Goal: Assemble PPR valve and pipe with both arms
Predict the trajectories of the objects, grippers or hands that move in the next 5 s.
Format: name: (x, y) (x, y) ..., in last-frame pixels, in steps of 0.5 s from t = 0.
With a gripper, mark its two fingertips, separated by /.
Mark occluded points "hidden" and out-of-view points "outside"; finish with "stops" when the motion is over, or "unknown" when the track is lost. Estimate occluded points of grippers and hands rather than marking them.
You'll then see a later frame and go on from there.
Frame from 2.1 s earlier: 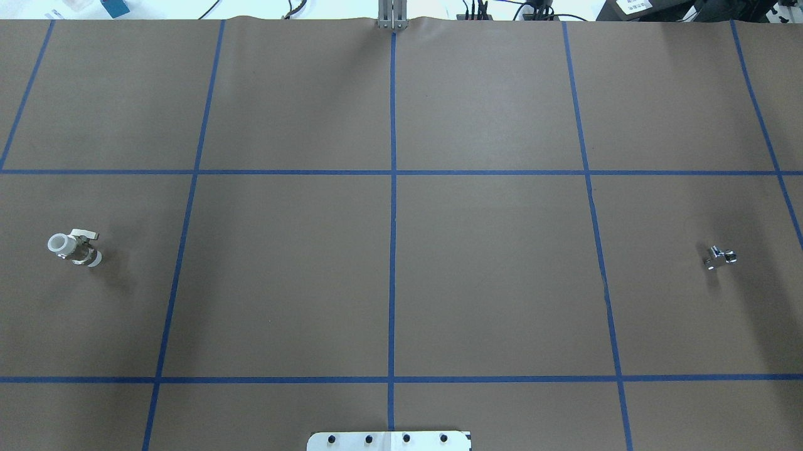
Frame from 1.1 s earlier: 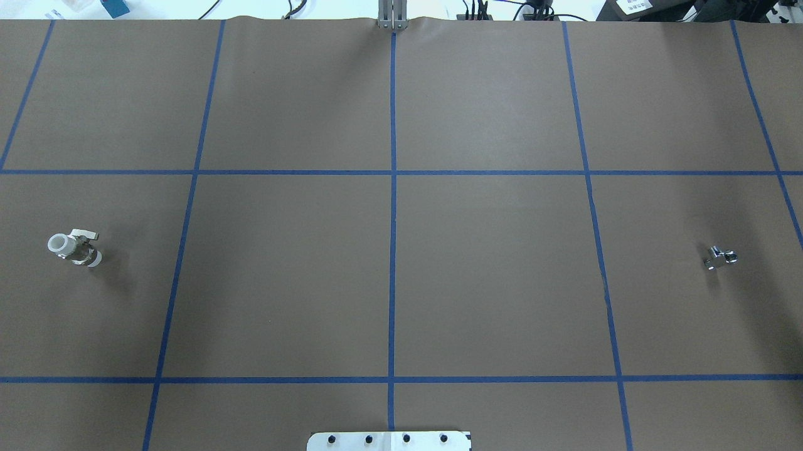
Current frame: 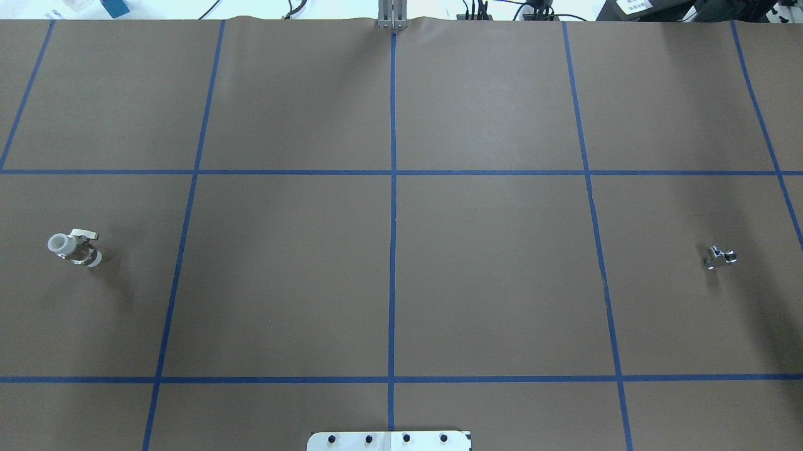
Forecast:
white PPR valve: (75, 249) (75, 249) (75, 249) (75, 249) (77, 248) (86, 244) (148, 215) (228, 200) (310, 201) (371, 205) (385, 214)
robot's left gripper: outside outside/(48, 214) (29, 233)/(78, 238) (40, 242)/(88, 248) (55, 248)/(90, 254) (70, 246)/(93, 250) (128, 211)/(152, 214) (242, 196)/(267, 196) (333, 194)/(357, 193) (361, 206)/(385, 206) (375, 217)/(398, 219)

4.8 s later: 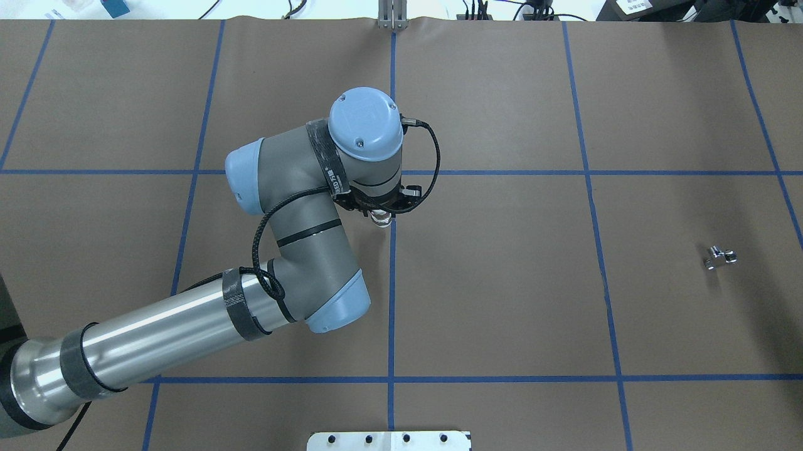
white PPR valve: (381, 210) (389, 218) (394, 221) stops
small chrome pipe fitting: (720, 258) (720, 258) (720, 258) (720, 258) (720, 258) (720, 258) (720, 258) (720, 258) (720, 258) (719, 258) (708, 248)
robot's left gripper: (370, 212)/(393, 213) (379, 220)/(402, 222) (383, 220)/(406, 222) (375, 217)/(415, 220) (347, 199)/(400, 203) (191, 160)/(247, 175) (30, 101)/(83, 128) outside/(33, 120) outside/(31, 120) stops
robot's right gripper: outside outside outside outside outside outside (755, 199)/(798, 191) (724, 239)/(766, 229) (705, 258)/(743, 246) (707, 260)/(727, 253) (706, 253)/(718, 249)

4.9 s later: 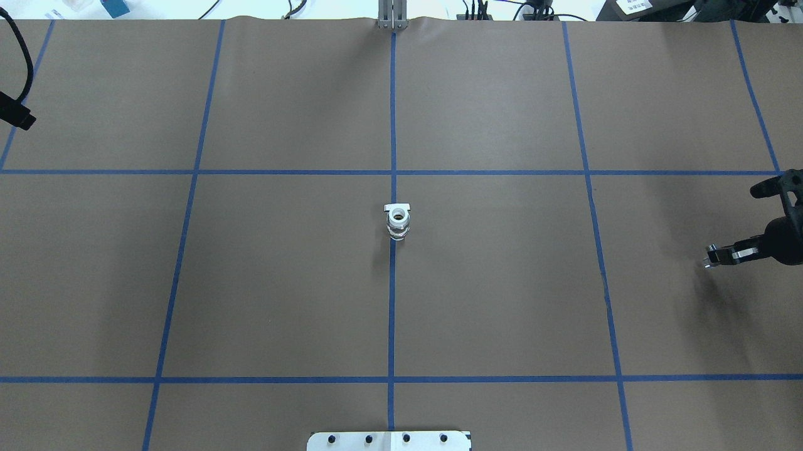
small chrome pipe fitting: (719, 257) (667, 214) (581, 161) (490, 156) (433, 177) (404, 193) (398, 203) stops
robot's left gripper: outside/(29, 123) outside/(3, 147) outside outside outside stops
robot's right gripper: (709, 257)/(721, 253) (662, 214)/(675, 211) (571, 156)/(586, 157) (481, 147)/(497, 150) (419, 170)/(435, 173) (394, 192)/(410, 195) (392, 200)/(407, 202) stops

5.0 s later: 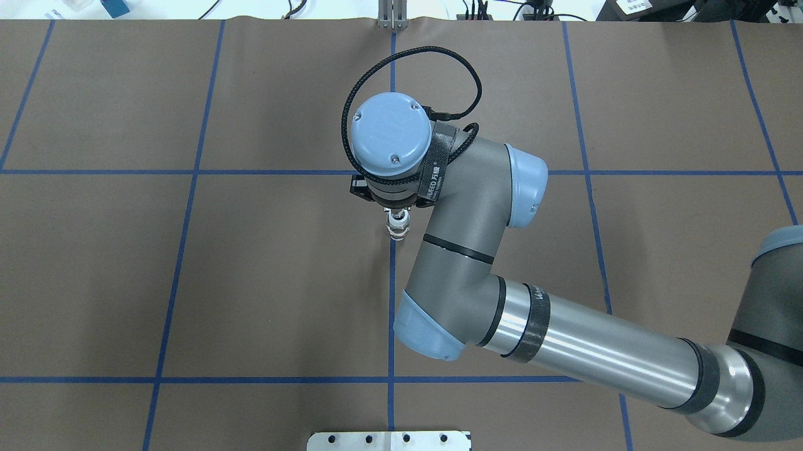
robot's right gripper: (389, 202)/(404, 204) (390, 204)/(405, 205) (390, 204)/(405, 206) (389, 205)/(404, 207) (390, 206)/(405, 208) (391, 207)/(406, 209) (390, 207)/(405, 208) (382, 205)/(413, 209) (384, 206)/(414, 209) (387, 206)/(417, 210) (372, 197)/(419, 203)

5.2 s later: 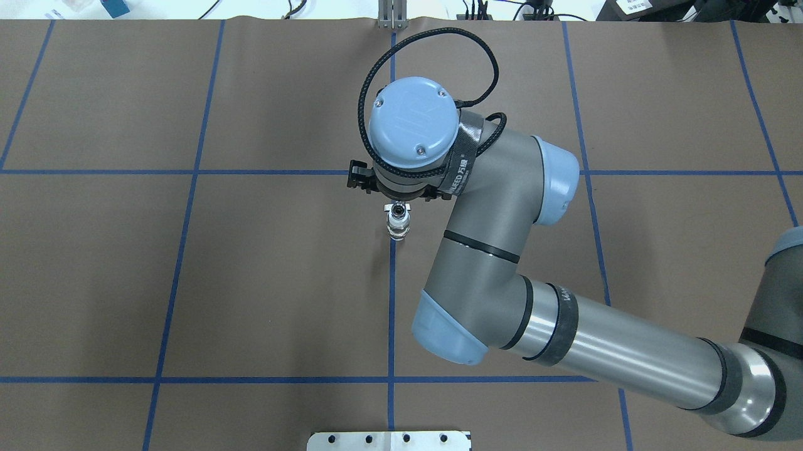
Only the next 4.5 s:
robot's right gripper: (372, 189)/(425, 195) (441, 156)/(495, 158) (560, 124)/(613, 118) (700, 131)/(752, 118) outside outside outside outside stops

